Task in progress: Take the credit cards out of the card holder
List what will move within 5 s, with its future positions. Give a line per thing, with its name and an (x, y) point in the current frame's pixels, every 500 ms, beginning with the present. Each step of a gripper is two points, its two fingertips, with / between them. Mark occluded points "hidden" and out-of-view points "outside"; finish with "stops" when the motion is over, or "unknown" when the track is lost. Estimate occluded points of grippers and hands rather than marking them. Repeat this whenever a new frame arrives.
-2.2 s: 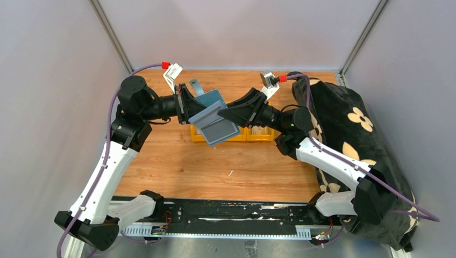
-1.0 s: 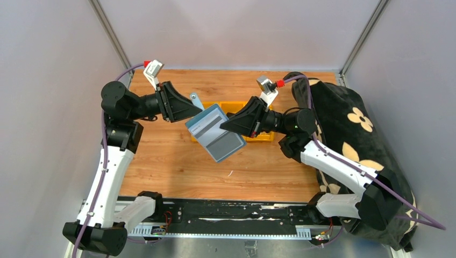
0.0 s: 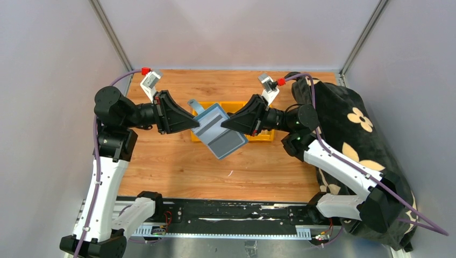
blue card holder: (219, 131) (217, 127) (215, 124) (217, 125) (217, 127) (215, 129) (212, 119) (208, 108) stops
white credit card: hidden hidden (209, 117) (210, 117) (209, 120) (205, 121) (204, 113) (201, 105) stops
white credit card: hidden hidden (222, 134) (225, 136) (226, 138) (225, 139) (222, 127) (216, 114) (216, 111) (216, 113) (218, 115)
robot's left gripper: (199, 120)/(199, 122) (199, 117)/(199, 117) (197, 118)/(197, 118) (199, 116)/(199, 116) (201, 114)/(202, 118) (206, 120)/(206, 120) (205, 109)/(205, 109) (202, 101)/(202, 101) stops
robot's right gripper: (221, 122)/(221, 122) (225, 130)/(220, 118) (230, 124)/(227, 110) (220, 117)/(220, 115) (218, 120)/(218, 120) (214, 123)/(214, 123) (228, 103)/(232, 98) (213, 116)/(214, 114) (204, 117)/(205, 116) (202, 113)/(202, 113) (207, 115)/(207, 115)

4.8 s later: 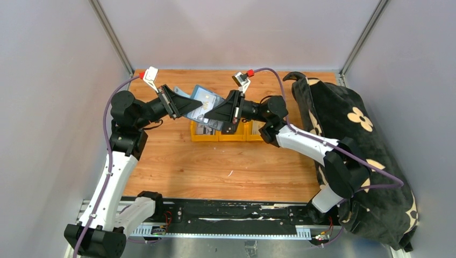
blue card holder: (209, 108) (210, 110) (210, 110) (208, 106) (205, 102) (203, 99) (206, 110) (203, 115) stops
white credit card: (202, 105) (204, 107) (206, 108) (214, 109) (225, 108) (241, 107) (256, 119) (254, 115) hidden hidden hidden
white credit card: (217, 113) (219, 116) (219, 115) (218, 111) (216, 108) (215, 105) (217, 116) (212, 120) (215, 123) stops
robot's left gripper: (201, 102)/(201, 102) (202, 104)/(202, 104) (202, 104)/(202, 103) (201, 101)/(201, 100) (201, 100)/(201, 100) (196, 94)/(196, 94) (197, 106)/(197, 106) (195, 111)/(196, 111) stops
robot's right gripper: (205, 114)/(205, 114) (208, 117)/(208, 117) (208, 119)/(208, 119) (210, 118)/(209, 117) (210, 112)/(210, 112) (239, 110)/(239, 110) (255, 122)/(255, 122) (253, 118)/(253, 118) (205, 116)/(205, 116) (199, 120)/(203, 119) (202, 109)/(211, 107)

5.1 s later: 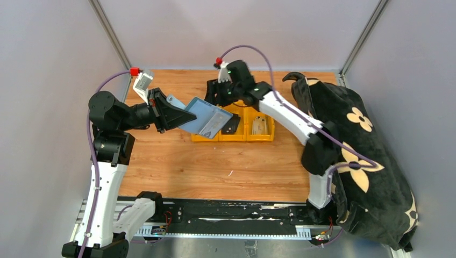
blue card holder: (205, 118) (205, 122) (205, 124) (204, 122) (205, 123) (206, 123) (205, 125) (207, 137) (212, 125) (213, 115) (212, 117)
white credit card: (215, 123) (214, 129) (213, 134) (210, 132) (212, 135) (210, 135) (204, 135) (202, 148) (204, 134) (202, 120) (200, 119)
robot's left gripper: (196, 114)/(196, 114) (195, 118)/(196, 118) (196, 115)/(196, 116) (193, 113)/(193, 113) (186, 102)/(198, 119) (199, 112)/(200, 114) (198, 117)/(198, 117) (202, 131)/(202, 131) (198, 122)/(205, 138) (203, 122)/(206, 127) (201, 119)/(202, 120)
robot's right gripper: (203, 105)/(213, 103) (225, 103)/(225, 93) (212, 121)/(210, 117) (196, 121)/(197, 114) (198, 117)/(198, 117) (208, 110)/(208, 110) (202, 111)/(203, 106) (205, 129)/(205, 127) (210, 127)/(210, 127) (222, 107)/(222, 107) (216, 111)/(219, 98)

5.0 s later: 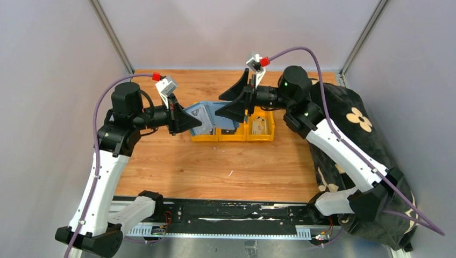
robot's left gripper: (201, 120)/(201, 121) (198, 129)/(199, 130) (200, 129)/(202, 135) (201, 120)/(202, 124) (201, 122)/(201, 123) (198, 118)/(199, 119) (196, 113)/(196, 114) (197, 115)/(197, 115) stops
robot's right gripper: (215, 112)/(218, 98) (216, 120)/(216, 120) (219, 120)/(219, 120) (222, 121)/(222, 121) (223, 120)/(223, 119) (240, 100)/(243, 94) (215, 117)/(217, 110) (207, 120)/(210, 115) (204, 116)/(204, 114) (205, 116)/(205, 116) (209, 117)/(209, 117)

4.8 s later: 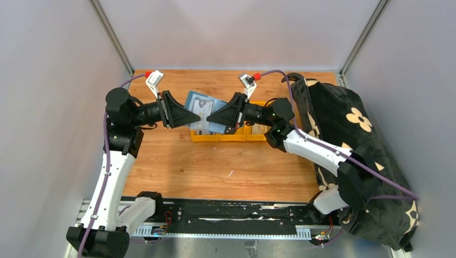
white credit card: (201, 114) (204, 113) (206, 113) (208, 113) (218, 111) (238, 103) hidden hidden hidden hidden hidden
robot's right gripper: (207, 117)/(207, 117) (211, 117)/(211, 117) (215, 119)/(215, 119) (212, 114)/(211, 113) (218, 112)/(218, 112) (249, 101)/(249, 101) (213, 112)/(213, 112) (205, 117)/(205, 117) (202, 115)/(212, 115) (233, 79)/(239, 75) (224, 115)/(224, 106)

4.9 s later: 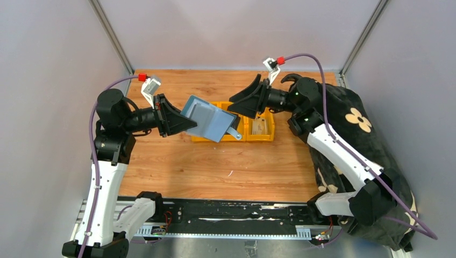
robot's right gripper: (228, 107)/(229, 99) (215, 123)/(215, 121) (215, 123)/(215, 123) (215, 125)/(215, 125) (216, 125)/(216, 125) (215, 127)/(215, 127) stops

